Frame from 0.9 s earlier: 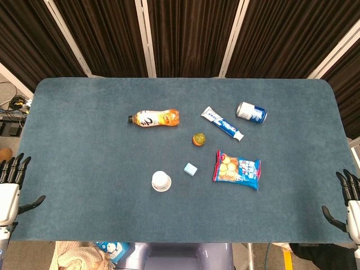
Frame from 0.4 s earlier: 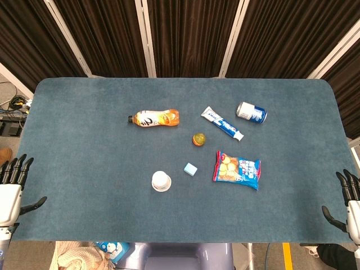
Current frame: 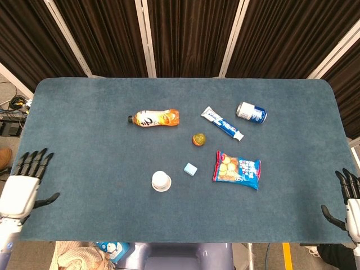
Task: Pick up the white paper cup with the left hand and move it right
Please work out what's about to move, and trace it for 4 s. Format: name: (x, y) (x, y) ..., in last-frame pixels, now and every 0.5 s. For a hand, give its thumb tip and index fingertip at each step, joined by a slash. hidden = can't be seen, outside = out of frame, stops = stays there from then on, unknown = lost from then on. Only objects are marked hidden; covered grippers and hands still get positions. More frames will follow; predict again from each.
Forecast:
white paper cup: (161, 181) (161, 181) (161, 181) (162, 181) (164, 181) (170, 175) (186, 168) (191, 169) (191, 169)
left robot hand: (59, 194)/(53, 154) (113, 181)/(128, 145) (150, 186)/(169, 156) (156, 187)/(171, 161) (161, 187)/(173, 164) (168, 182)/(179, 160) (183, 175)/(193, 153) (189, 177)/(200, 155) (180, 178)/(195, 147)
right robot hand: (322, 205)/(336, 172) (325, 206)/(340, 172) (328, 206)/(344, 172) stops

